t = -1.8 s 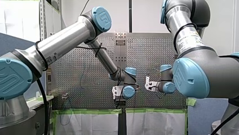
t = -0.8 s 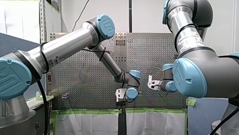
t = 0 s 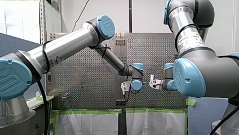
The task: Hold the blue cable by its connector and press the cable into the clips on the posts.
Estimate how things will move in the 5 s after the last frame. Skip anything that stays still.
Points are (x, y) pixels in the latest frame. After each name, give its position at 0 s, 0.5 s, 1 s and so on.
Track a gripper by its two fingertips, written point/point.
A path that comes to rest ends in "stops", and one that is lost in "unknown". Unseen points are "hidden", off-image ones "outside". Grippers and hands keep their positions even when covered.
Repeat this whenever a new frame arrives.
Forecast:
left gripper: (143, 83)/(141, 84) (142, 84)/(141, 85) (142, 85)/(140, 87) (140, 86)/(138, 87) (137, 86)/(136, 87) (135, 85)/(134, 87) (136, 82)/(134, 84) (135, 82)/(133, 83) (133, 82)/(132, 83) (131, 82)/(130, 83) (132, 80)/(130, 82)

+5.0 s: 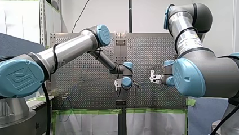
left gripper: (132, 80)/(130, 82) (133, 79)/(129, 82) (135, 77)/(129, 80) (137, 78)/(130, 81) (138, 84)/(132, 87) (140, 84)/(134, 87) (139, 85)/(137, 86) stops

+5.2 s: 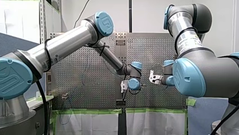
left gripper: (140, 85)/(138, 86) (140, 81)/(139, 82) (140, 75)/(138, 76) (136, 69)/(134, 71) (132, 64)/(131, 66) (128, 58)/(127, 60) (124, 52)/(123, 54) (119, 52)/(118, 53) (114, 58)/(112, 60) (109, 63)/(108, 65) (108, 65)/(106, 66)

